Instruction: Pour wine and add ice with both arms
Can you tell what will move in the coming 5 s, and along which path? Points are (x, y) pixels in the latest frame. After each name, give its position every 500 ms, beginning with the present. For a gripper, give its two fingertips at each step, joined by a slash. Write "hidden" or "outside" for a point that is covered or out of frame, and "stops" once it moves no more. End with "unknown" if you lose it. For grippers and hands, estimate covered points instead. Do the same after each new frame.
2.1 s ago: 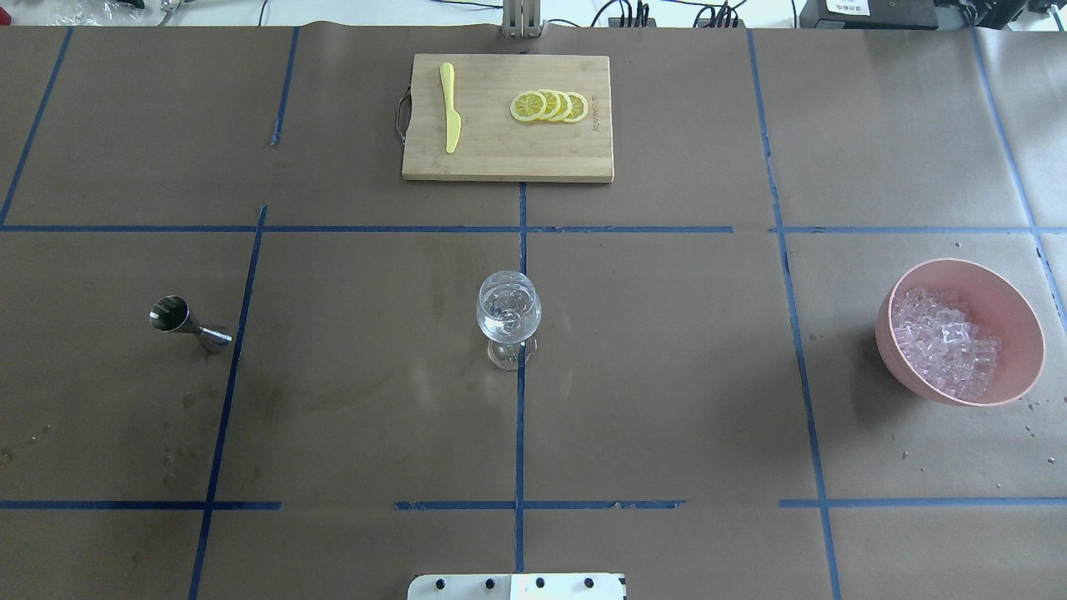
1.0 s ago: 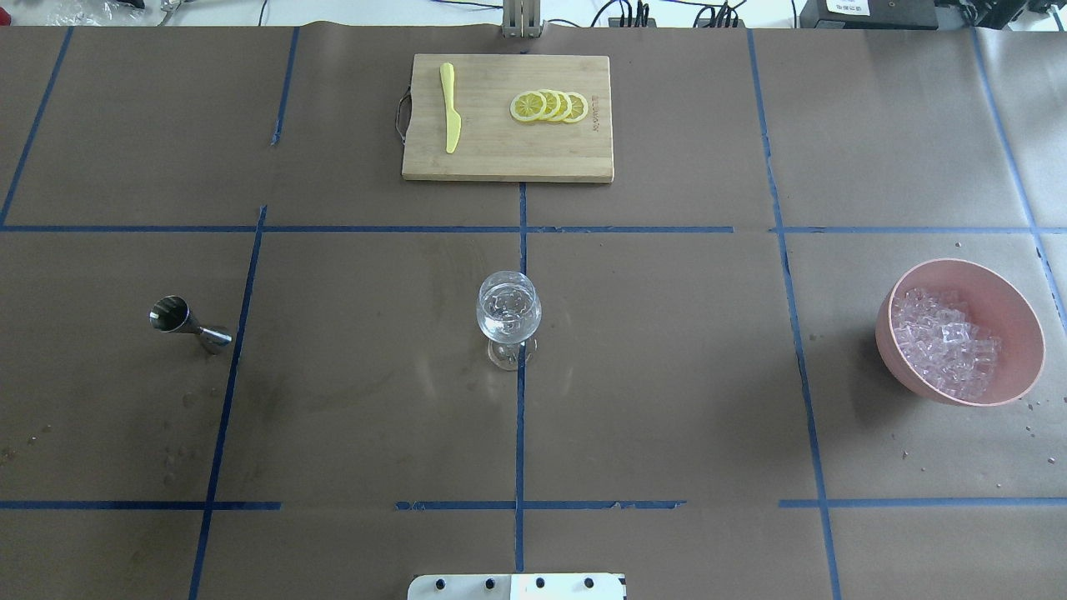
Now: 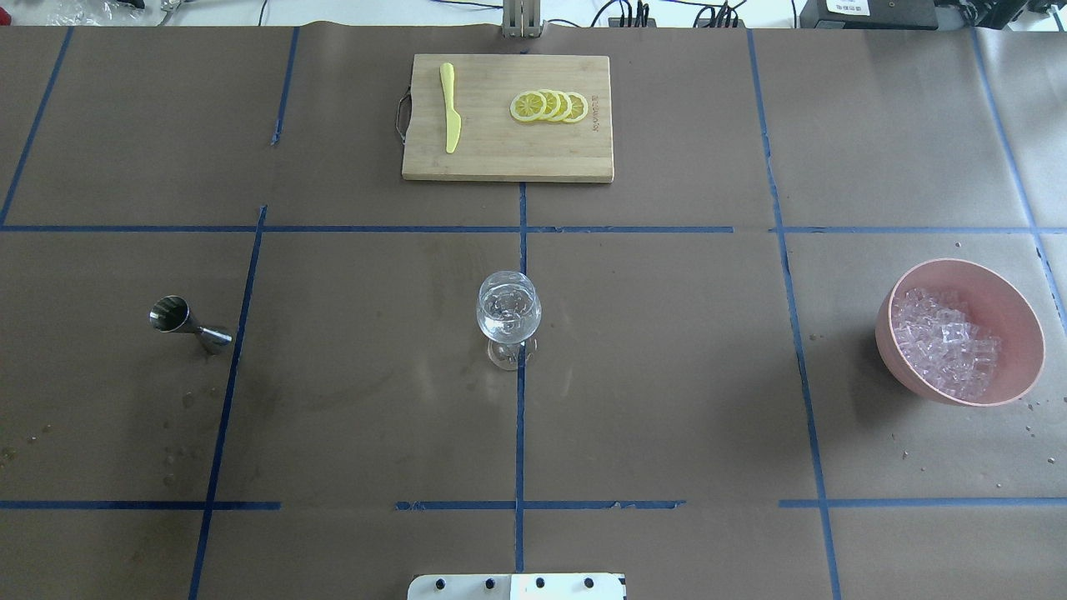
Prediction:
robot's left gripper: outside outside (19, 292)/(61, 319) (86, 332)/(131, 356) (146, 354)/(198, 376) (154, 318)/(216, 332) (163, 313)/(223, 323) (177, 315)/(224, 324) (197, 322)/(222, 327) (200, 321)/(214, 324) (213, 313)/(227, 317)

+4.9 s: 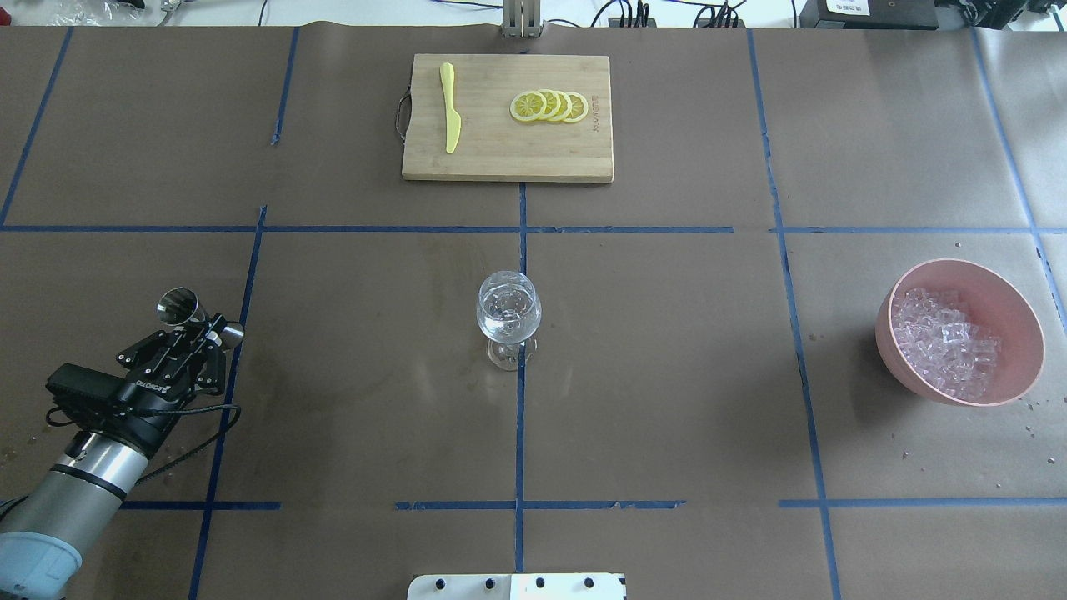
steel jigger: (200, 318) (256, 293) (294, 262) (314, 258) (334, 254) (350, 253) (361, 251) (401, 249) (427, 254) (442, 263) (457, 271)
robot's left gripper: (210, 314)/(224, 318) (270, 287)/(284, 292) (305, 258)/(320, 262) (331, 253)/(346, 258) (342, 250)/(357, 255) (359, 249)/(375, 255) (364, 248)/(380, 254) (394, 240)/(411, 248) (430, 251)/(444, 263) (439, 272)/(451, 285) (446, 274)/(456, 288)

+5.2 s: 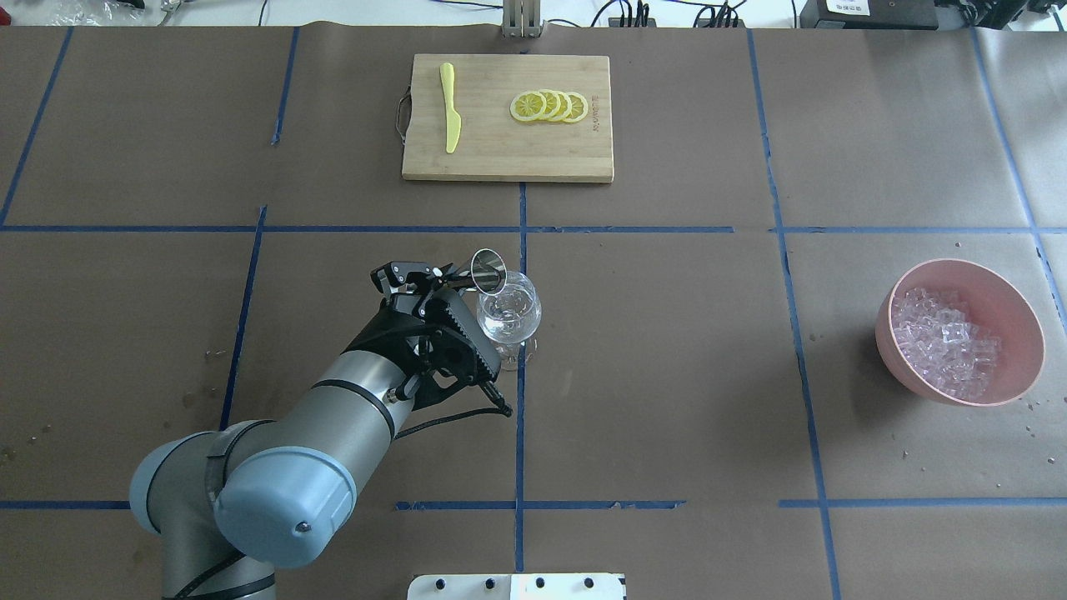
steel jigger: (464, 275) (453, 279) (450, 276) (448, 272) (449, 267) (449, 261) (441, 255) (426, 252) (402, 251) (290, 276) (180, 300)
robot's left gripper: (449, 271)/(458, 286) (439, 270)/(446, 285) (430, 265)/(435, 280) (432, 259)/(437, 274) (443, 252)/(444, 268) (441, 246)/(440, 262) (445, 240)/(442, 256) (441, 230)/(444, 246) (383, 241)/(392, 256) (278, 265)/(290, 279) (165, 288)/(177, 301)

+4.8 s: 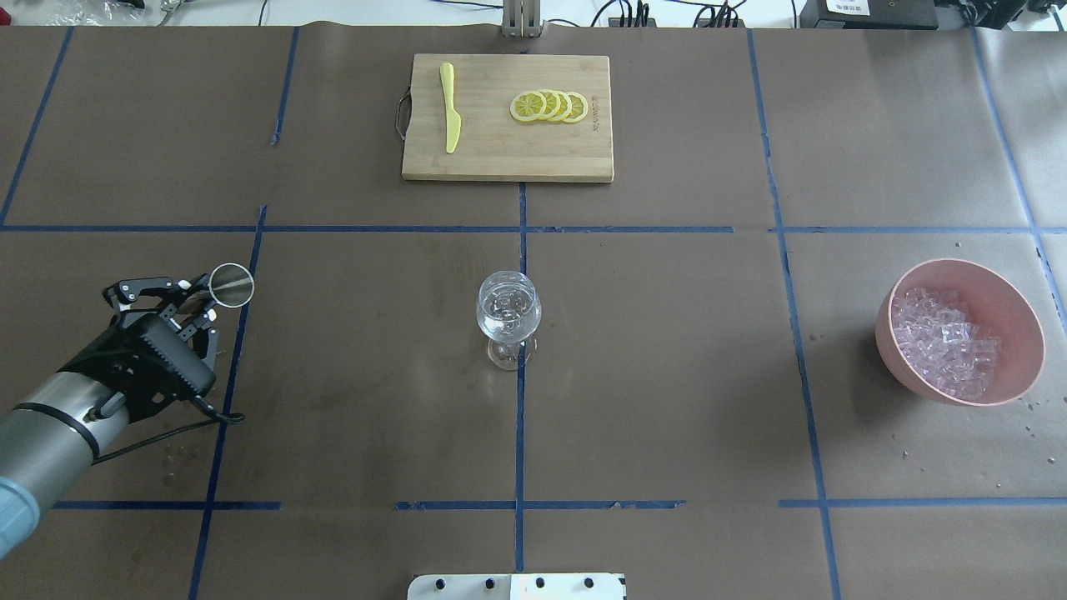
steel jigger: (215, 295) (127, 308) (85, 309) (51, 307) (50, 305) (70, 302) (96, 313) (106, 326) (101, 328) stops
robot's left gripper: (206, 280)/(218, 293) (120, 298)/(133, 310) (63, 311)/(79, 321) (48, 313)/(65, 318) (60, 301)/(77, 303) (79, 301)/(95, 303) (109, 313)/(123, 314) (118, 326)/(132, 327) (111, 328)/(125, 330) stops

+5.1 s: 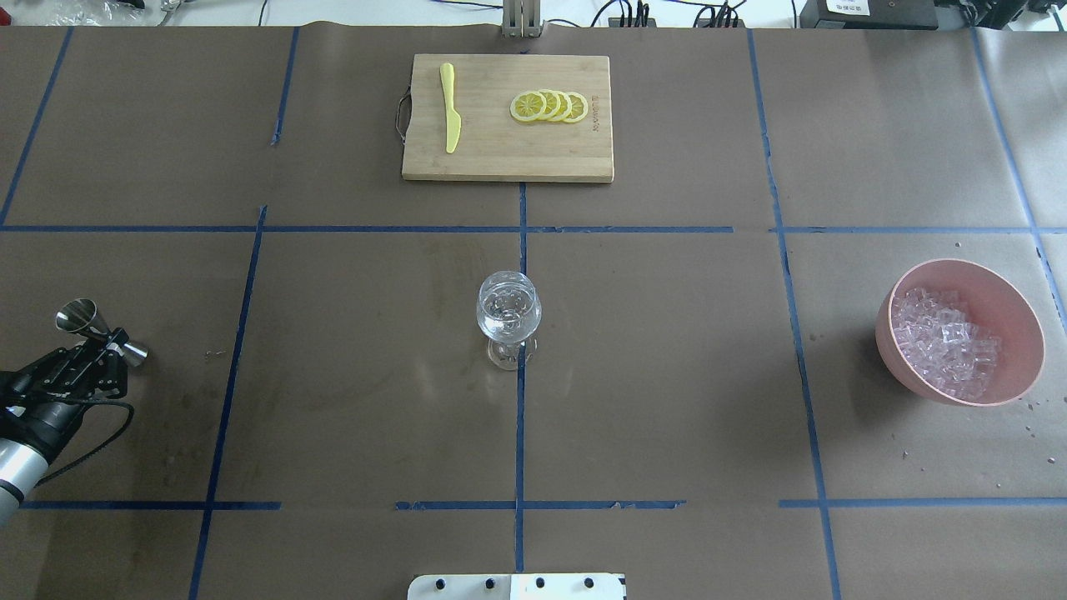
robot's left gripper: (109, 331)/(123, 333) (110, 334)/(124, 335) (109, 336)/(129, 338) (96, 338)/(137, 343) (87, 349)/(148, 360) (90, 376)/(148, 390) (50, 399)/(107, 420) outside/(32, 411) outside outside outside
robot's right gripper: outside outside outside outside outside outside (1057, 251)/outside (974, 268)/(1032, 271) (911, 300)/(971, 305) (934, 320)/(998, 325) (923, 336)/(985, 340)

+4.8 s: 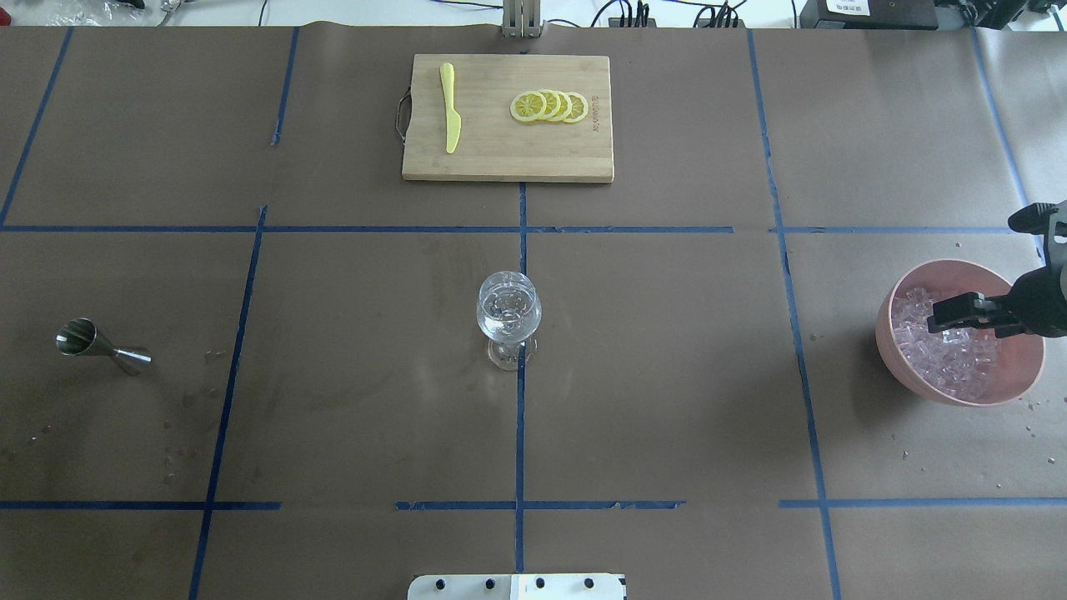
clear ice cube: (955, 332) (955, 332) (949, 332) (906, 298) (726, 291) (630, 293) (565, 296) (499, 300) (505, 307) stops
robot's right gripper: (929, 331)/(991, 335) (923, 340)/(979, 342) (942, 340)/(958, 341) (908, 307)/(924, 308) (732, 274)/(748, 280) (519, 312)/(536, 322) (485, 312)/(502, 323) (490, 296)/(507, 307) (488, 278)/(531, 306) (605, 254)/(672, 294) (795, 219)/(867, 243)

